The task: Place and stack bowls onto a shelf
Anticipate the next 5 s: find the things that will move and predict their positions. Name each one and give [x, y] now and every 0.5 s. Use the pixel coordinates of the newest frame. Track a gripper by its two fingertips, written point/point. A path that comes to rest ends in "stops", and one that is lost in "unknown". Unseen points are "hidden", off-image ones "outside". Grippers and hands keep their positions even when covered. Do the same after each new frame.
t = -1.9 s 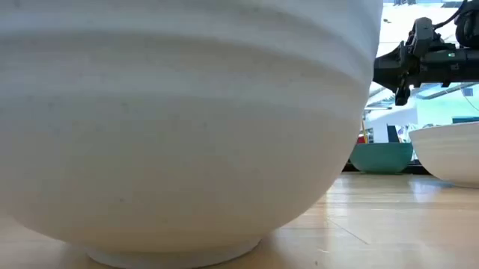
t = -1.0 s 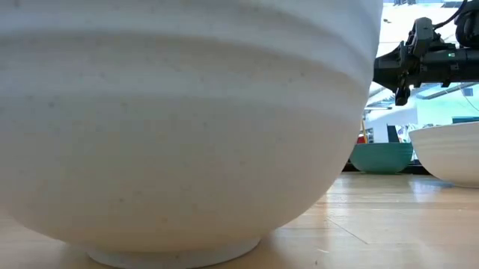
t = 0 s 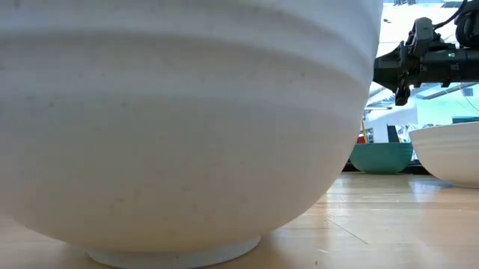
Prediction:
robot's left gripper: [119, 85]/[118, 85] [119, 85]/[118, 85] [121, 81]/[121, 81] [127, 82]/[127, 82] [128, 84]/[128, 81] [135, 68]/[131, 57] [106, 20]/[104, 11] [68, 44]/[73, 39] [77, 75]/[83, 74] [67, 89]/[76, 91] [77, 107]/[87, 107]
robot's right gripper: [360, 67]/[359, 72] [360, 65]/[360, 70] [360, 65]/[360, 70] [360, 65]/[360, 70] [360, 65]/[360, 70] [361, 59]/[360, 64] [364, 43]/[364, 48] [365, 42]/[364, 47] [365, 40]/[365, 45] [368, 34]/[366, 39] [368, 33]/[367, 39]

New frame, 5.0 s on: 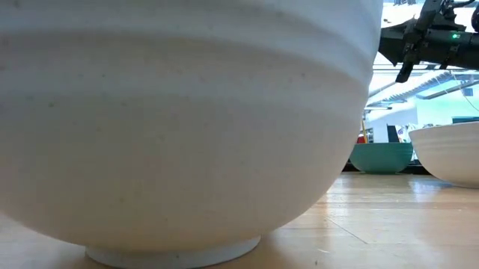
robot's left gripper: [77, 107]/[87, 107] [73, 115]/[84, 116] [79, 115]/[89, 116] [72, 135]/[83, 136] [82, 140]/[93, 140] [84, 140]/[94, 140] [86, 141]/[96, 140] [84, 140]/[94, 140] [83, 141]/[93, 140] [81, 141]/[91, 140] [76, 153]/[86, 152]
robot's right gripper: [368, 33]/[367, 39] [368, 33]/[367, 39] [368, 33]/[367, 39] [368, 33]/[367, 39] [368, 33]/[367, 39] [368, 33]/[367, 39] [368, 33]/[367, 39] [368, 33]/[367, 39] [368, 33]/[367, 39] [372, 25]/[370, 30] [372, 25]/[370, 30]

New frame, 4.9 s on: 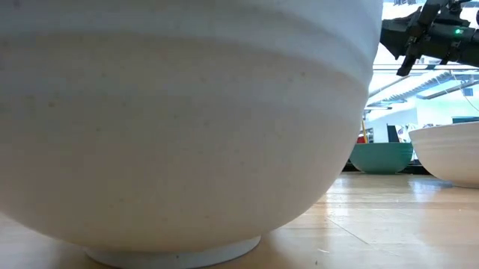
robot's left gripper: [76, 153]/[86, 152] [79, 153]/[83, 152] [84, 148]/[84, 148] [69, 112]/[69, 112] [82, 59]/[82, 59] [111, 22]/[111, 21] [164, 21]/[164, 21] [184, 53]/[184, 53] [198, 80]/[198, 80] [193, 97]/[193, 97] [197, 118]/[197, 118]

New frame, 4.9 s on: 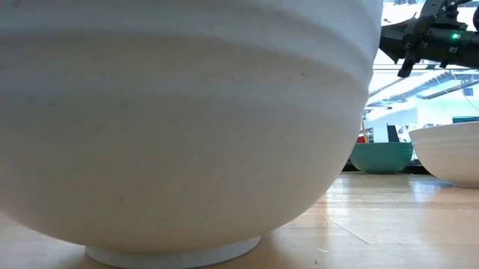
robot's left gripper: [195, 114]/[195, 114] [185, 132]/[186, 132] [180, 134]/[182, 134] [181, 120]/[183, 119] [191, 57]/[192, 56] [190, 32]/[191, 30] outside outside outside stops
robot's right gripper: [369, 31]/[368, 36] [368, 31]/[368, 36] [369, 31]/[368, 36] [370, 29]/[369, 34] [368, 32]/[368, 36] [354, 18]/[355, 20] [361, 24]/[361, 26] [374, 59]/[375, 60] [377, 83]/[379, 84] [367, 107]/[370, 108] [360, 128]/[362, 129]

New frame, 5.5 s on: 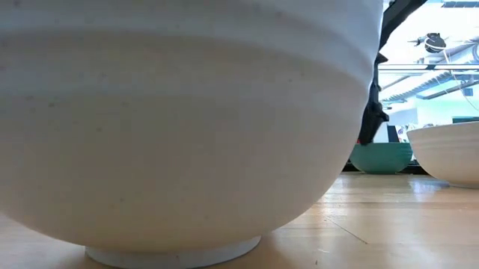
green bowl: [381, 158] [383, 149] [380, 117] [373, 75] hidden hidden hidden hidden hidden hidden hidden
robot's left gripper: outside outside outside outside outside outside outside outside outside outside [138, 4]/[138, 1]
robot's right gripper: [363, 144]/[365, 145] [367, 155]/[368, 155] [375, 113]/[375, 113] [348, 55]/[348, 55] [287, 48]/[287, 48] [254, 69]/[254, 69] [252, 100]/[252, 100] [254, 128]/[254, 128] [261, 146]/[261, 146] [255, 149]/[255, 150] [254, 131]/[252, 134]

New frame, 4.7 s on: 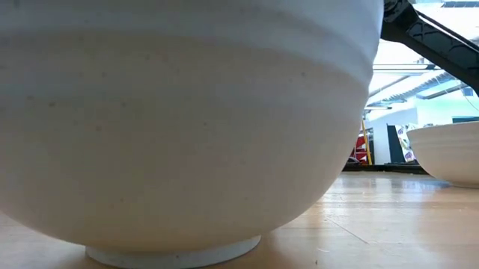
robot's left gripper: outside [132, 7]/[132, 4] [147, 14]/[146, 11] [167, 23]/[164, 20] [175, 31]/[170, 27] [183, 57]/[181, 55] [194, 63]/[193, 62] [185, 88]/[184, 88] [187, 89]/[183, 86] [203, 89]/[195, 85] [205, 110]/[196, 107]
robot's right gripper: [256, 149]/[254, 151] [256, 113]/[254, 114] [259, 31]/[258, 33] [281, 7]/[281, 8] [292, 5]/[293, 7] outside outside stops

